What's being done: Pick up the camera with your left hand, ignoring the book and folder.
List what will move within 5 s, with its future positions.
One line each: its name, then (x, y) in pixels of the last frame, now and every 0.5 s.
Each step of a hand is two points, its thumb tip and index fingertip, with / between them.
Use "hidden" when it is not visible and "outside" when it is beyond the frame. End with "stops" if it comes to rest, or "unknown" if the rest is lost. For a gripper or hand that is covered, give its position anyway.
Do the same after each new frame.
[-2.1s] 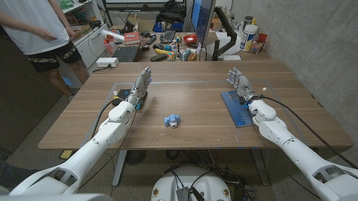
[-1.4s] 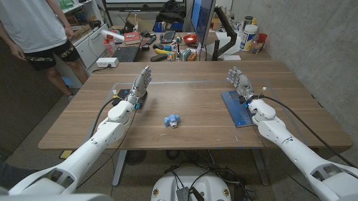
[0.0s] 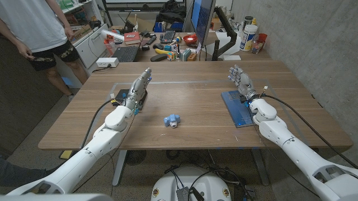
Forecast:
left robot hand: (149, 73)/(149, 68) (150, 74)/(150, 69) (150, 75)/(151, 71) (150, 76)/(151, 71) (150, 77)/(151, 72) (151, 78)/(151, 73) (152, 78)/(153, 73) (154, 78)/(154, 73) (155, 79)/(155, 73) (156, 80)/(156, 73) (157, 81)/(157, 74)

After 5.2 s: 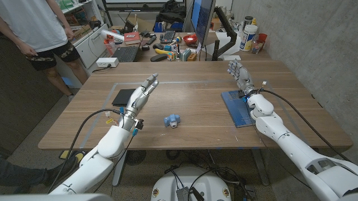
left robot hand: (158, 82)/(157, 74) (160, 83)/(159, 74) (162, 84)/(159, 75) (165, 86)/(161, 76) (168, 86)/(163, 76) (170, 87)/(165, 75) (171, 89)/(166, 77) (172, 91)/(166, 78) (172, 93)/(166, 80) (172, 95)/(165, 81) (172, 97)/(164, 82)

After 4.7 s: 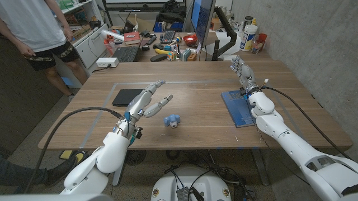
left robot hand: (172, 96)/(165, 82) (172, 97)/(164, 82) (171, 99)/(164, 84) (170, 101)/(163, 86) (168, 102)/(161, 87) (167, 103)/(161, 90) (166, 104)/(161, 91) (167, 106)/(162, 93) (169, 107)/(164, 95) (170, 109)/(166, 96) (170, 112)/(167, 97)

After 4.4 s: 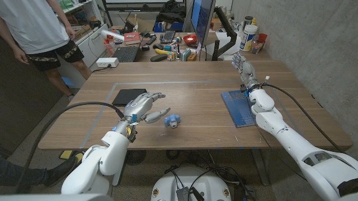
left robot hand: (170, 108)/(166, 95) (170, 111)/(167, 96) (170, 114)/(168, 97) (170, 117)/(169, 99) (170, 120)/(170, 101) (171, 122)/(171, 103) (173, 123)/(173, 105) (175, 123)/(174, 106) (176, 124)/(176, 107) (177, 124)/(177, 108) (177, 124)/(178, 109)

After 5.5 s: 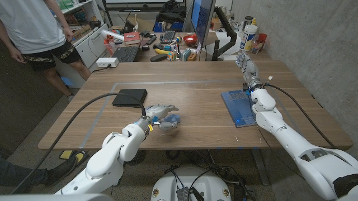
left robot hand: (177, 124)/(178, 110) (177, 124)/(180, 111) (177, 124)/(180, 113) (177, 124)/(180, 114) stops

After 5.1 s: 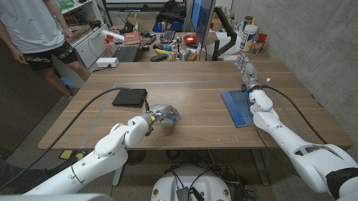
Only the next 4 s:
small blue toy camera: (169, 118) (169, 117) (169, 117) (169, 114) (168, 111) (167, 107) (167, 103) (167, 99) (168, 95)
left robot hand: (173, 120)/(180, 116) (173, 120)/(180, 116) (173, 119)/(180, 115) (173, 117)/(179, 113) (172, 114)/(178, 109) (172, 111)/(178, 105) (172, 107)/(178, 102) (173, 104)/(178, 98) (173, 99)/(179, 94)

